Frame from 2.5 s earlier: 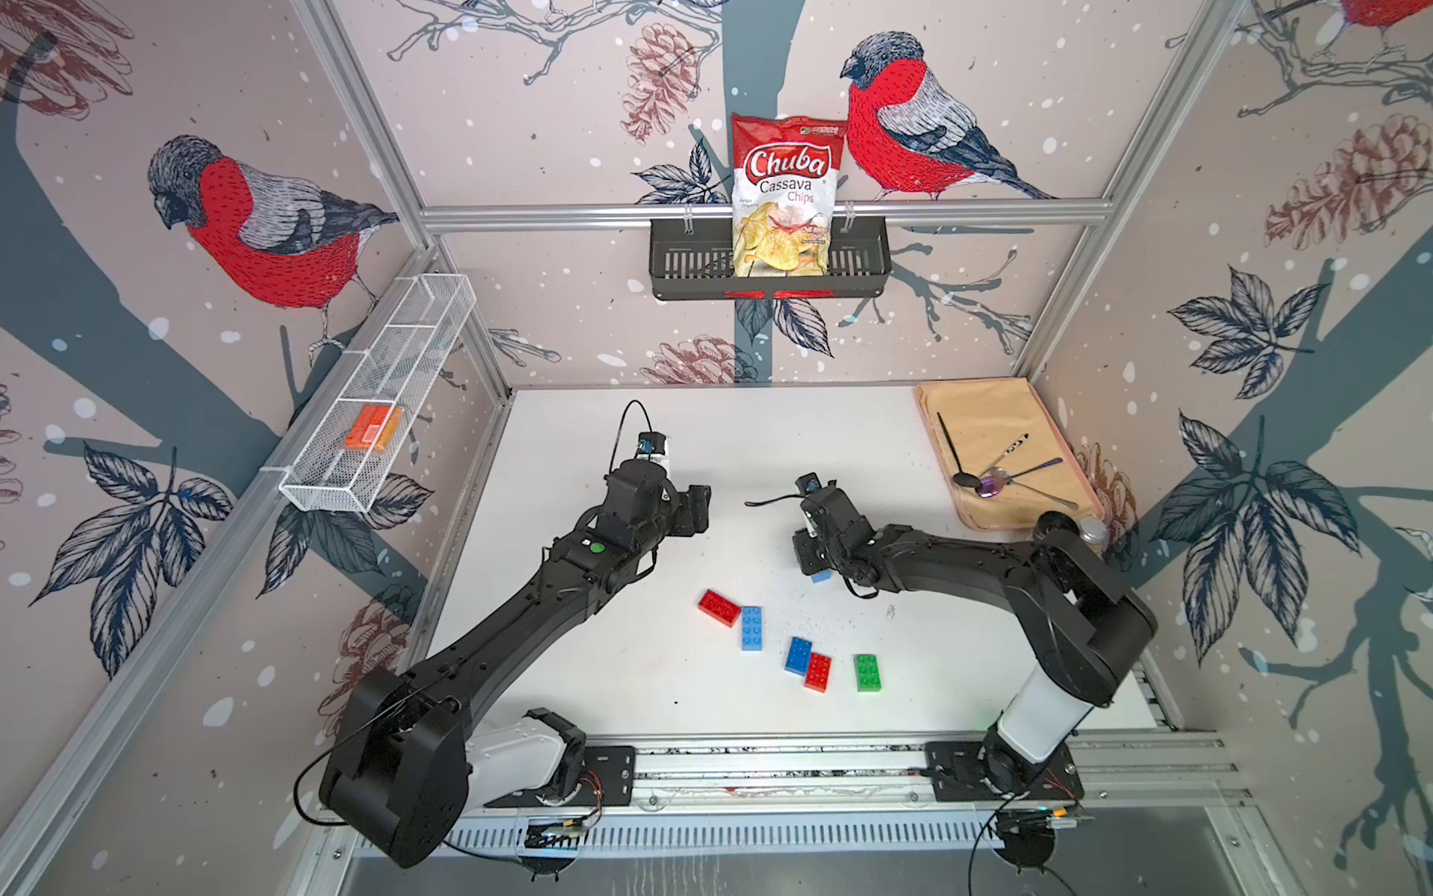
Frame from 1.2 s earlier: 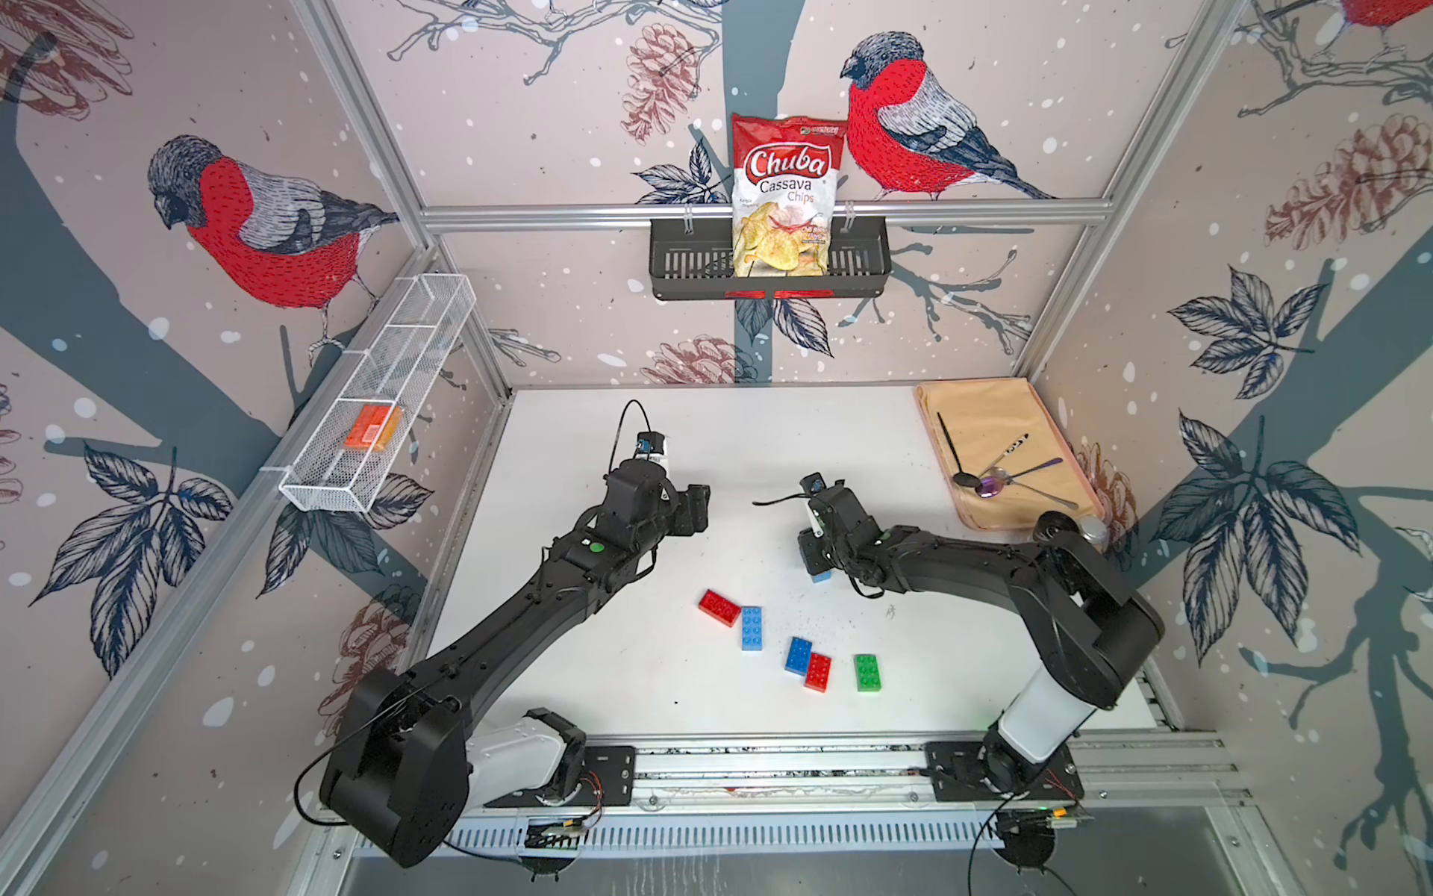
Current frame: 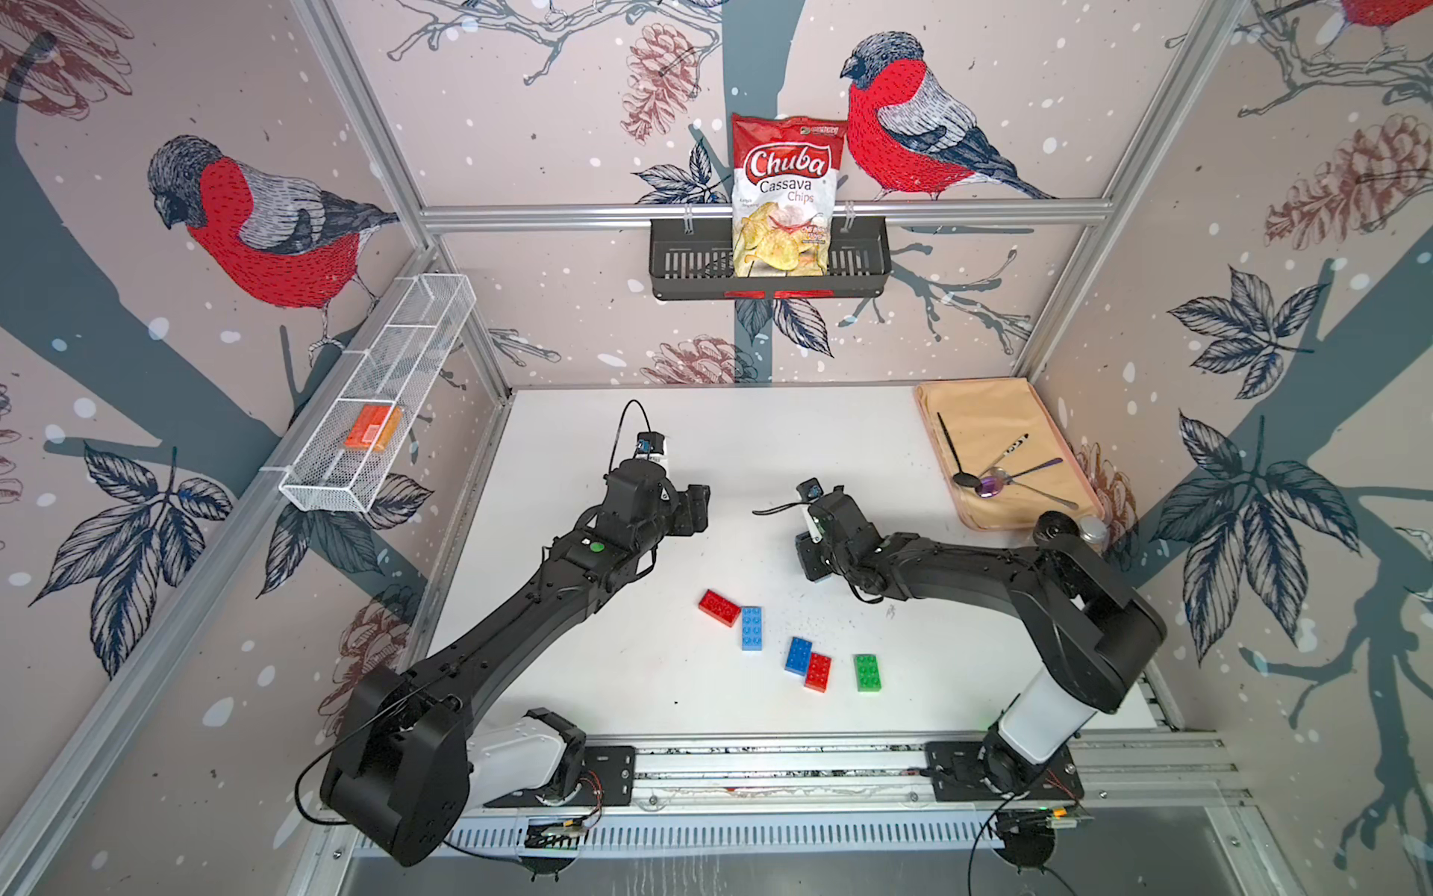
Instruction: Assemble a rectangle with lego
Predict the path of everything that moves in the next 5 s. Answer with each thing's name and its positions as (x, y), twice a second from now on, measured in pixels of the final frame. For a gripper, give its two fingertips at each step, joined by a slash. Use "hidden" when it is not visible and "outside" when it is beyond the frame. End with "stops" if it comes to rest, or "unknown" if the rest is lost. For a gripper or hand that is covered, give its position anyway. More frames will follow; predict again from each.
robot's right gripper: (798, 547)/(813, 541) (797, 555)/(811, 548) (796, 551)/(811, 543) (791, 559)/(806, 551) (796, 556)/(811, 548) (800, 557)/(815, 550) (794, 557)/(810, 549) (791, 555)/(806, 548) (783, 556)/(797, 549) (771, 548)/(786, 542) (765, 546)/(780, 540)

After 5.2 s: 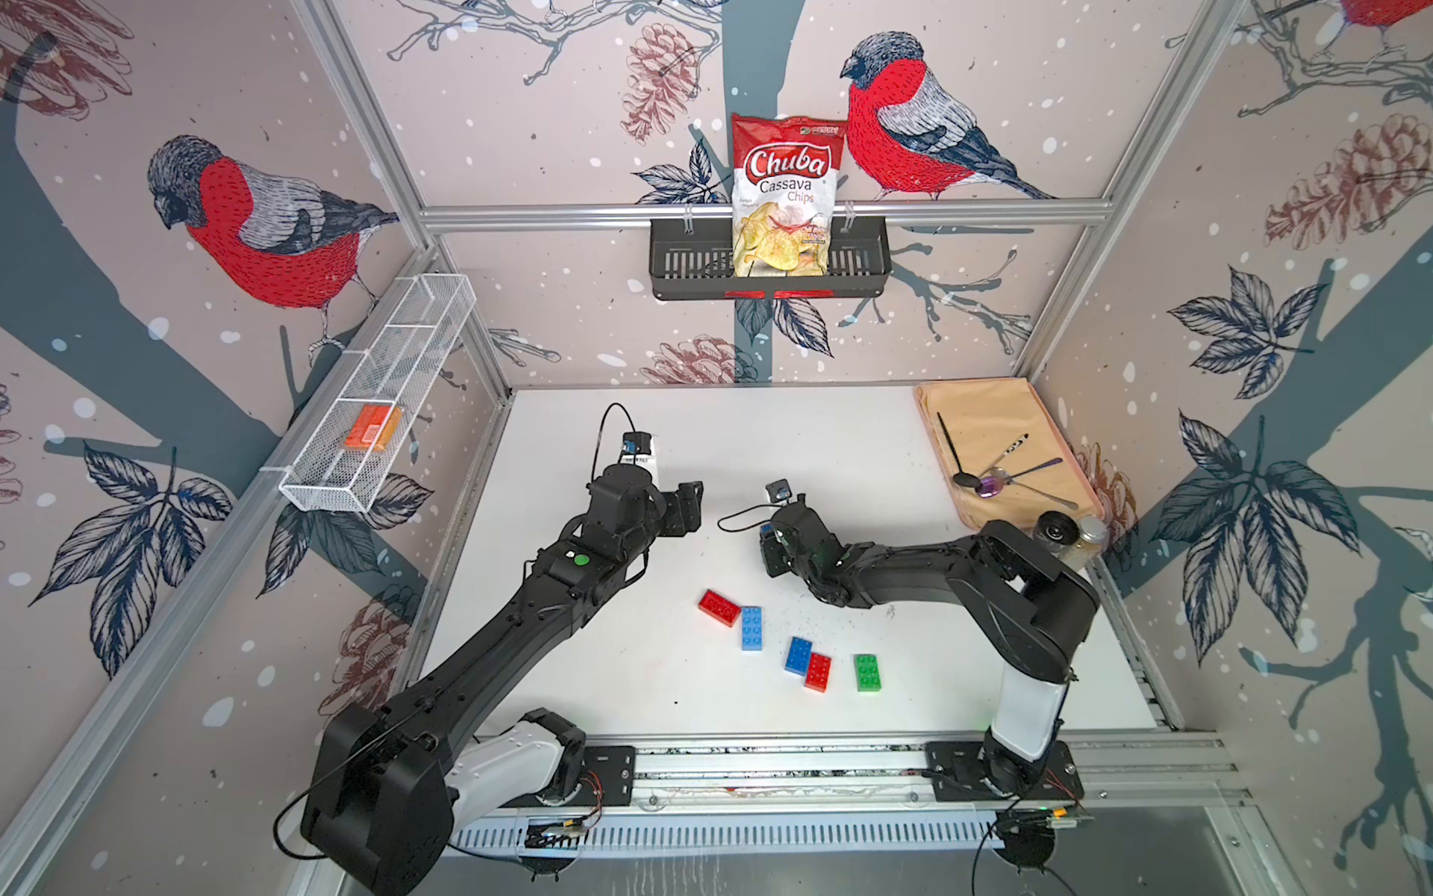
dark blue lego brick: hidden hidden hidden hidden (773, 549) hidden (808, 538) (808, 538) (808, 538) hidden hidden
robot's left gripper: (657, 487)/(700, 486) (648, 484)/(692, 482) (641, 482)/(686, 479) (637, 481)/(682, 477) (637, 482)/(682, 477) (638, 483)/(683, 479) (640, 486)/(685, 482) (714, 487)/(760, 499) (786, 506)/(826, 524) (801, 526)/(822, 536) (821, 529)/(831, 533)
robot's right gripper: (765, 546)/(780, 540) (765, 549)/(780, 542) (763, 549)/(779, 543) (763, 549)/(779, 543) (765, 565)/(790, 555) (784, 551)/(812, 543) (795, 535)/(822, 529) (859, 514)/(882, 520) (879, 507)/(901, 516) stops

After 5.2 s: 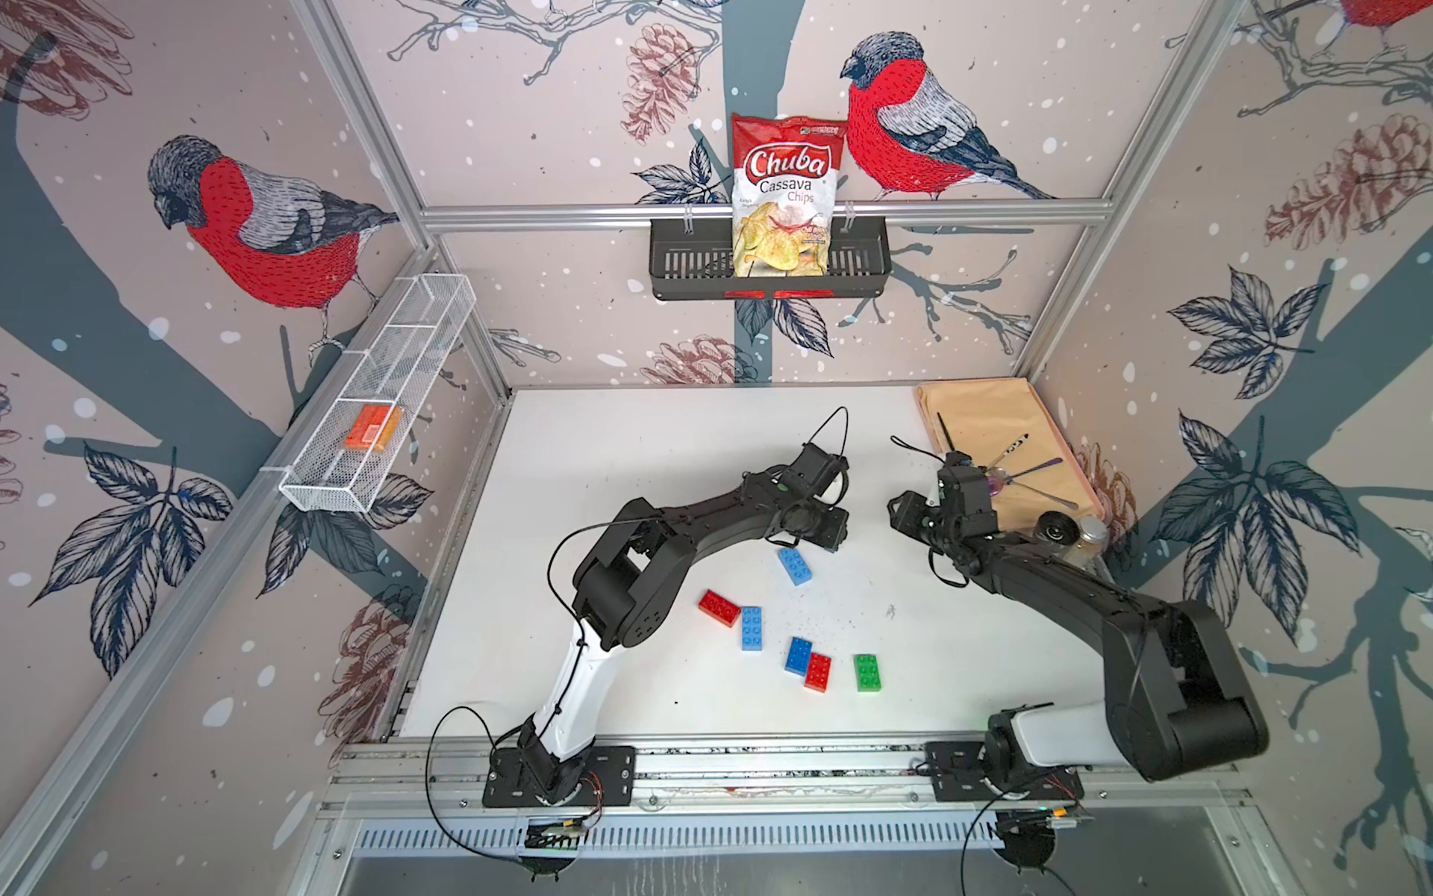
dark blue lego brick: hidden (843, 551) (853, 553) (851, 545) (848, 532) (845, 518) (822, 519) (795, 524) (797, 524) (806, 528) hidden
robot's left gripper: (834, 531)/(844, 535) (821, 531)/(847, 536) (754, 472)/(798, 483) (722, 497)/(768, 510) (725, 500)/(772, 514) (737, 490)/(785, 510) (759, 505)/(794, 555) (783, 491)/(818, 547) (796, 505)/(818, 543) (805, 512)/(822, 538) (767, 490)/(792, 502)
robot's right gripper: (890, 504)/(910, 513) (891, 511)/(917, 522) (855, 523)/(883, 531) (824, 542)/(857, 545) (825, 551)/(852, 553) (837, 532)/(853, 534) (814, 500)/(821, 500) (794, 527)/(795, 526) (794, 528)/(793, 527) (805, 515)/(805, 515) (865, 473)/(886, 479)

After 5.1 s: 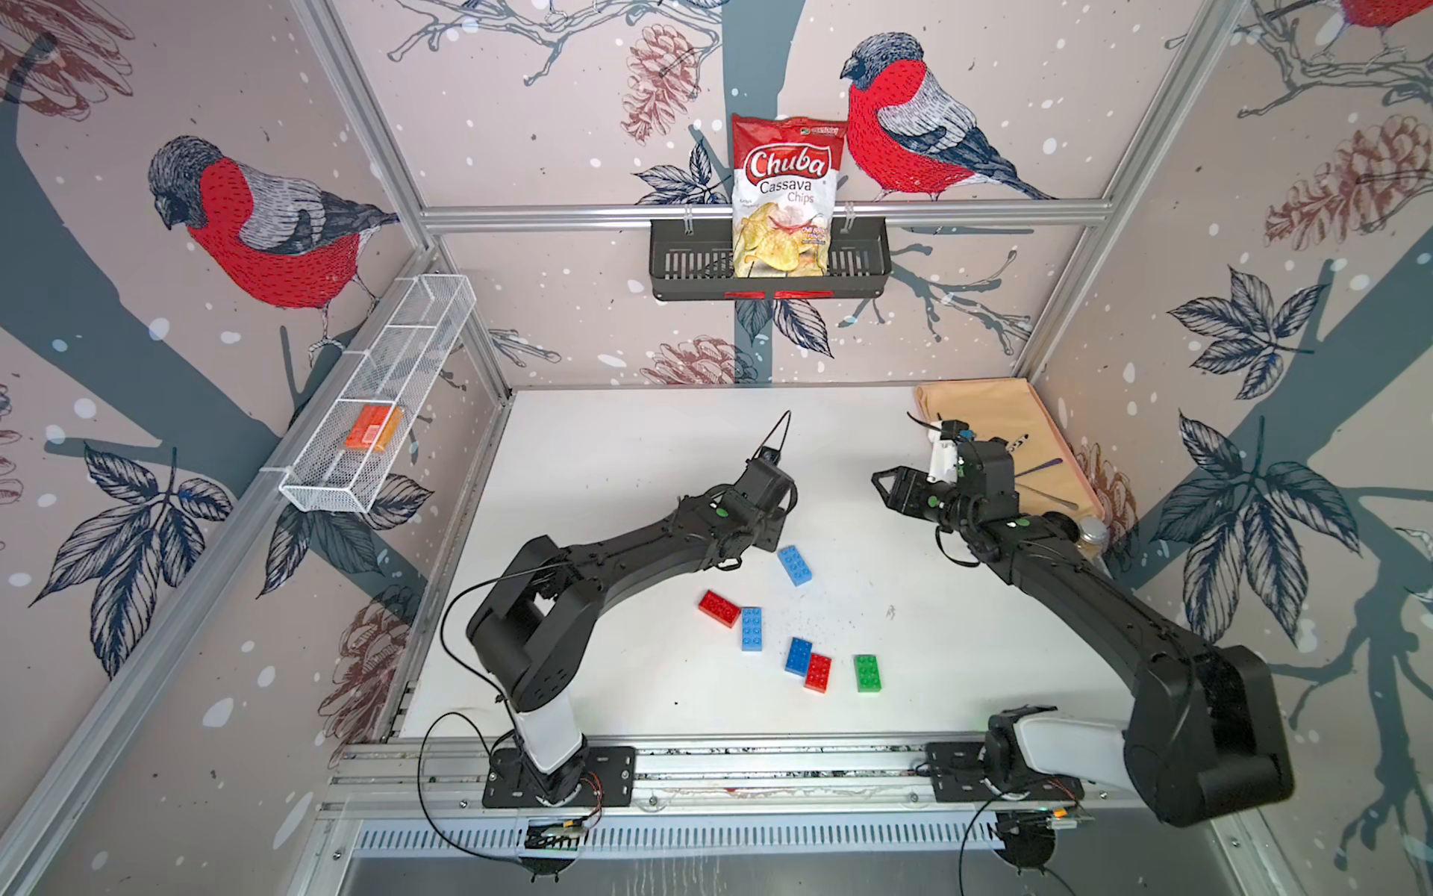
dark blue lego brick: hidden hidden hidden (730, 556) hidden hidden (790, 540) (804, 580) (806, 567) stops
robot's left gripper: (749, 510)/(773, 519) (714, 552)/(748, 557) (656, 497)/(708, 498) (604, 496)/(660, 487) (610, 495)/(666, 489) (614, 499)/(669, 493) (620, 501)/(674, 495) stops
robot's right gripper: (872, 477)/(896, 484) (860, 494)/(891, 498) (816, 469)/(845, 463) (732, 550)/(750, 527) (722, 564)/(735, 543) (729, 556)/(738, 544) (785, 544)/(800, 537) (792, 581)/(807, 576) (796, 568)/(811, 563) stops

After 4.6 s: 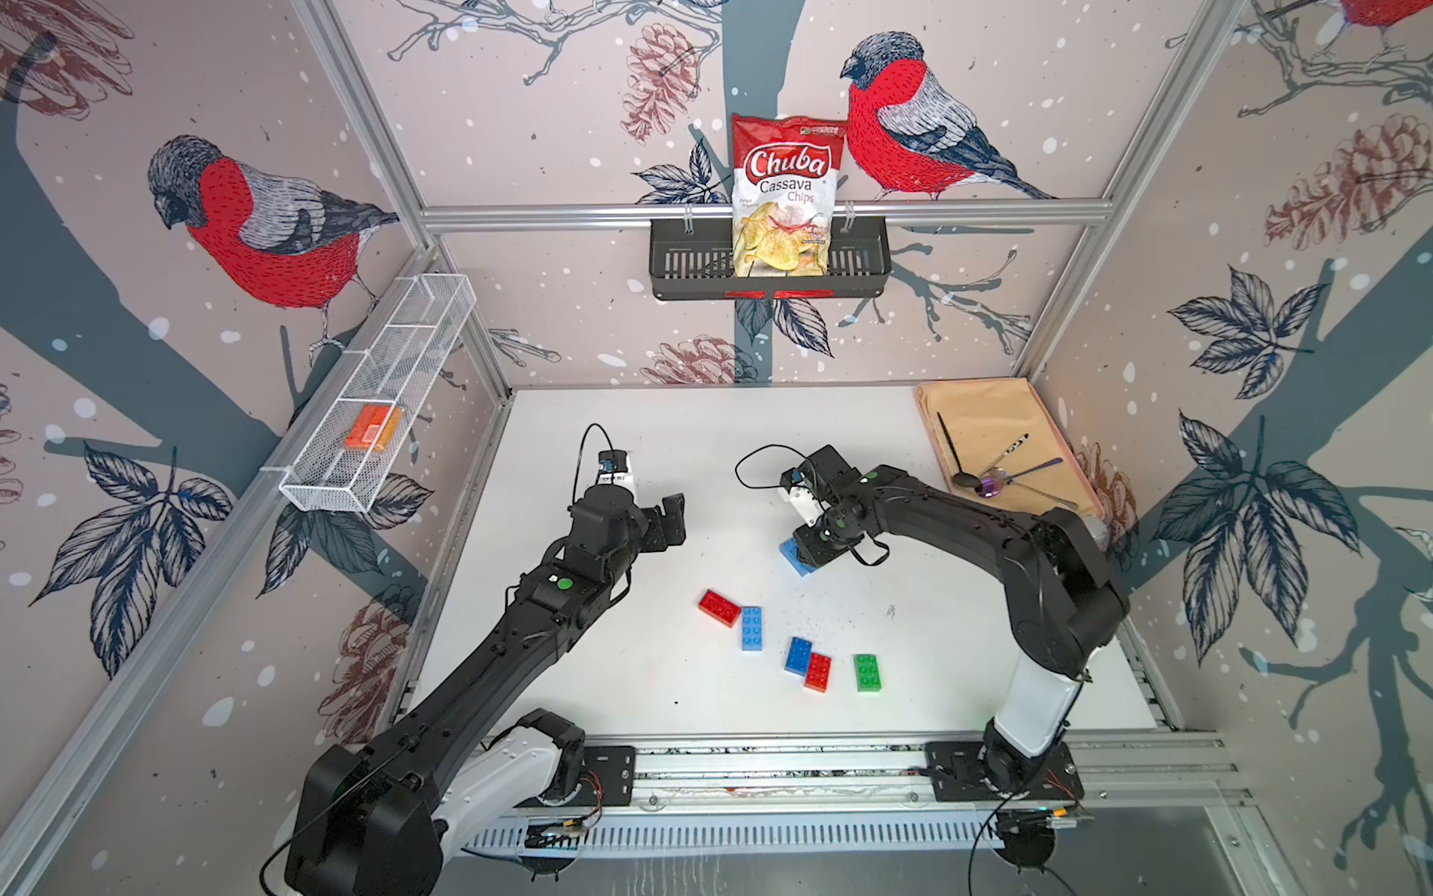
dark blue lego brick: (804, 556) (804, 560) (804, 562) hidden hidden hidden (815, 587) (815, 587) hidden hidden (815, 587)
robot's left gripper: (627, 502)/(681, 498) (628, 503)/(682, 499) (628, 503)/(682, 499) (629, 504)/(683, 500) (630, 503)/(684, 500) (630, 503)/(684, 500) (631, 504)/(684, 500) (668, 512)/(719, 515) (610, 514)/(670, 510) (578, 523)/(639, 512) (596, 519)/(656, 512)
robot's right gripper: (800, 558)/(813, 551) (797, 566)/(810, 558) (798, 572)/(811, 563) (796, 574)/(810, 566) (788, 568)/(801, 560) (790, 572)/(808, 561) (785, 562)/(807, 549) (794, 535)/(820, 526) (750, 598)/(781, 587) (735, 639)/(763, 628) (754, 616)/(771, 610)

